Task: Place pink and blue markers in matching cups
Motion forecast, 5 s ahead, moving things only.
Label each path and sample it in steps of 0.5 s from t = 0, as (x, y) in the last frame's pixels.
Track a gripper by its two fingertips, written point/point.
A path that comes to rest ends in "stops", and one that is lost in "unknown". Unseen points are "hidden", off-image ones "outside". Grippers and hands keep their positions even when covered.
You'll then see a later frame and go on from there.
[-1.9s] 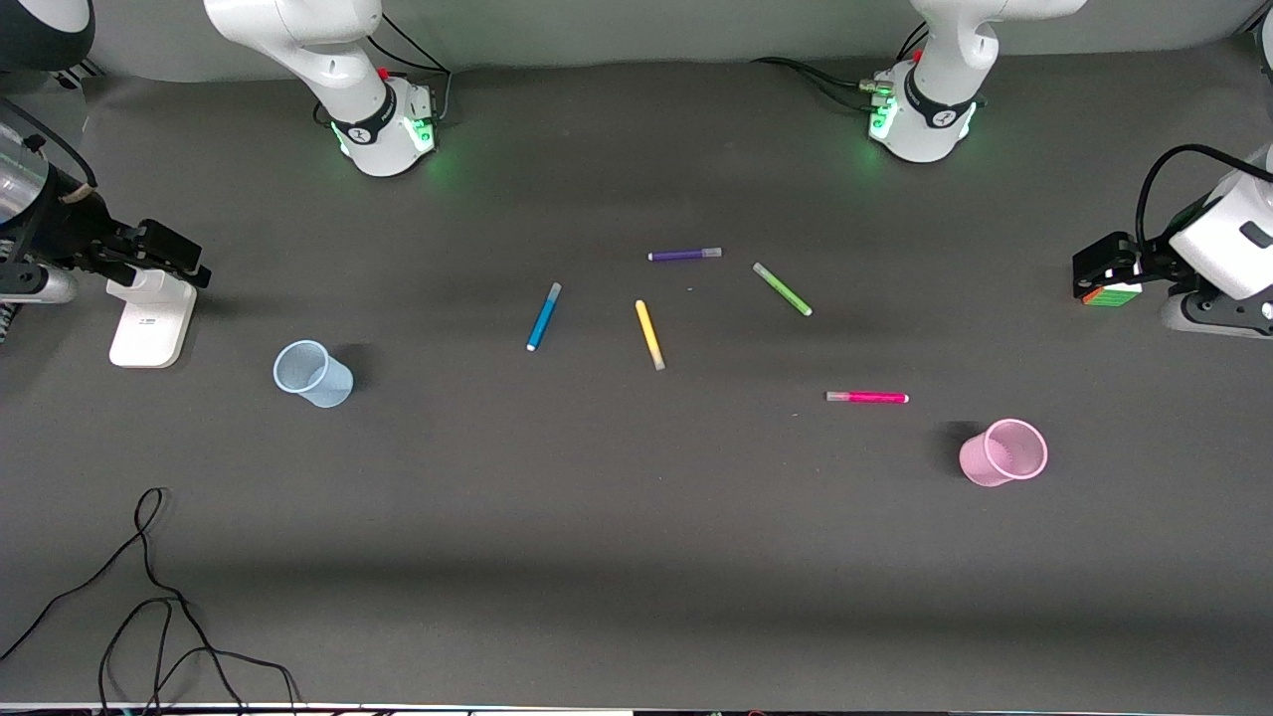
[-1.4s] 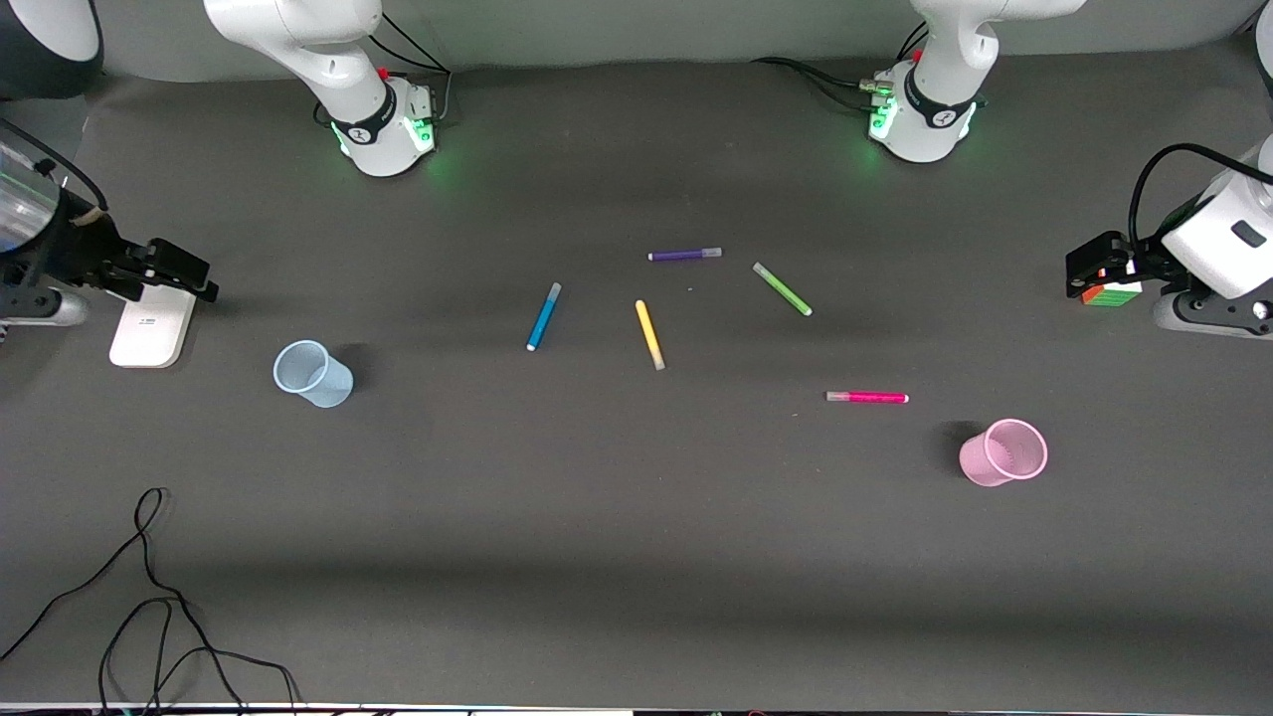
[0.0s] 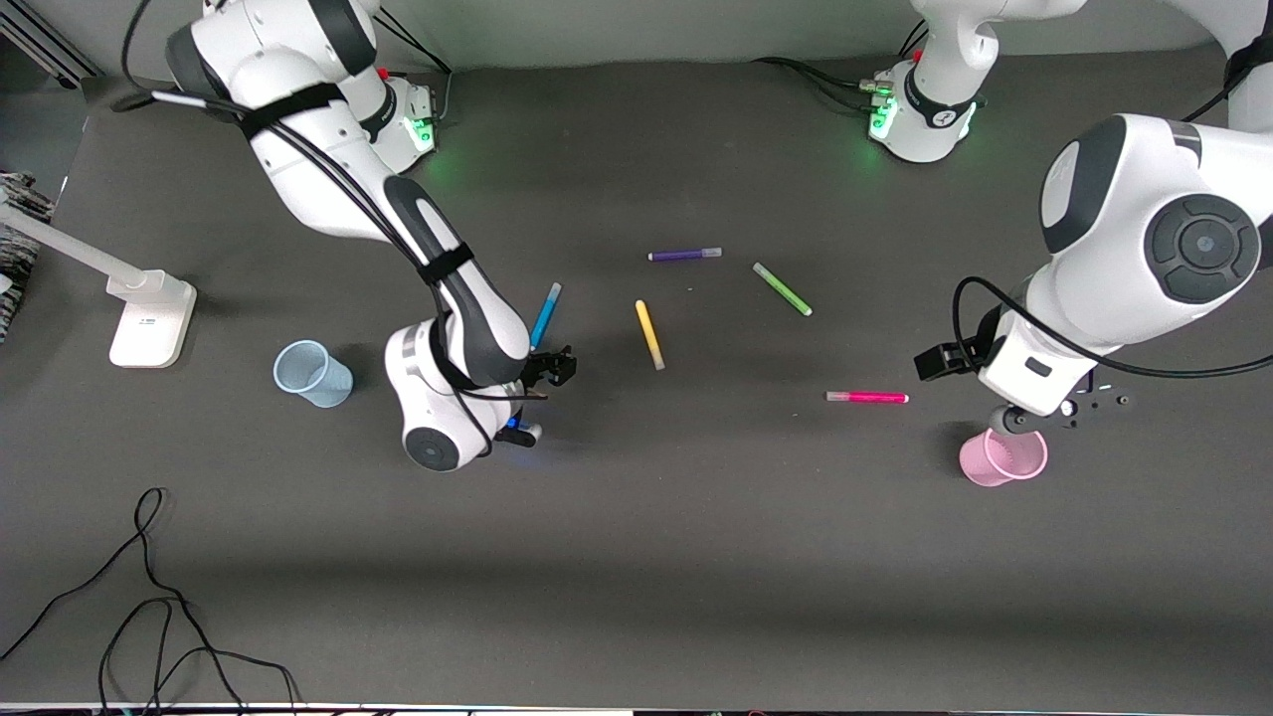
blue marker: (543, 316) (543, 316) (543, 316) (540, 325) (468, 349) (344, 391) (275, 392) (269, 376) (278, 369) (290, 373) (304, 375)
pink marker: (867, 396) (867, 396) (867, 396) (867, 396) (867, 396) (867, 396) (867, 403) (876, 413) (913, 420) (982, 419) (1043, 407)
robot's left gripper: (929, 373)/(999, 359) (941, 392)/(980, 337) (950, 422)/(949, 354) (924, 437)/(914, 378) (905, 427)/(896, 375) (901, 427)/(893, 380) (897, 417)/(893, 395) (896, 413)/(894, 403) (941, 426)/(939, 415) (1030, 439)/(1032, 426) (1090, 429)/(1100, 421)
robot's right gripper: (518, 337)/(566, 349) (520, 336)/(563, 347) (532, 335)/(548, 340) (535, 337)/(543, 339) (468, 373)/(477, 376) (305, 402)/(315, 407) (223, 398)/(233, 402) (250, 385)/(259, 388) (253, 377)/(263, 379) (252, 379)/(279, 383) (227, 362)/(284, 373)

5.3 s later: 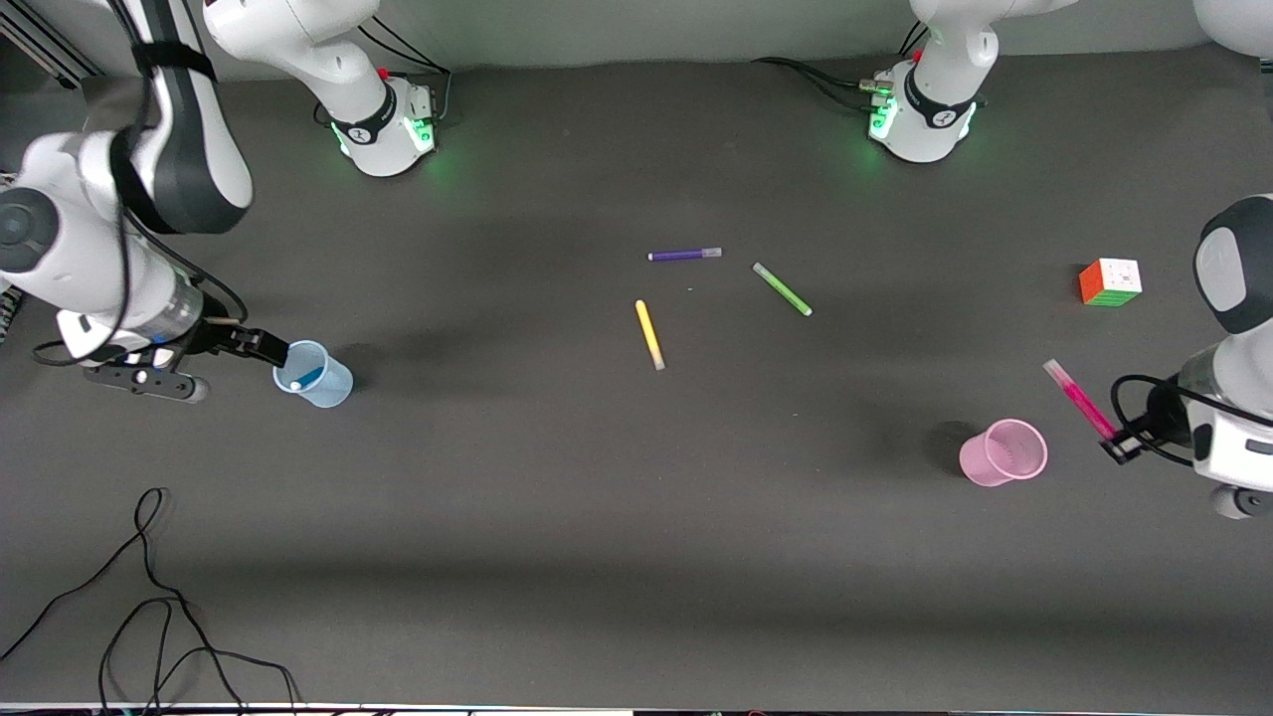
pink marker: (1080, 400) (1088, 468) (1068, 494) (1047, 495) (1038, 482) (1026, 470) (1014, 459) stops
robot's left gripper: (1109, 450)/(1121, 443) (1122, 516)/(1133, 510) (1105, 540)/(1116, 534) (1075, 533)/(1084, 528) (1064, 516)/(1073, 511) (1057, 509)/(1066, 504) (1041, 506)/(1080, 485) (1070, 473)/(1125, 442) (1085, 392)/(1156, 367) (1082, 310)/(1160, 299) (1076, 279)/(1157, 275)
robot's right gripper: (220, 347)/(280, 360) (185, 302)/(251, 308) (171, 297)/(237, 300) (163, 307)/(230, 310) (161, 309)/(229, 313) (157, 315)/(226, 319) (162, 320)/(230, 324) (165, 320)/(234, 324) (167, 321)/(236, 325) stops

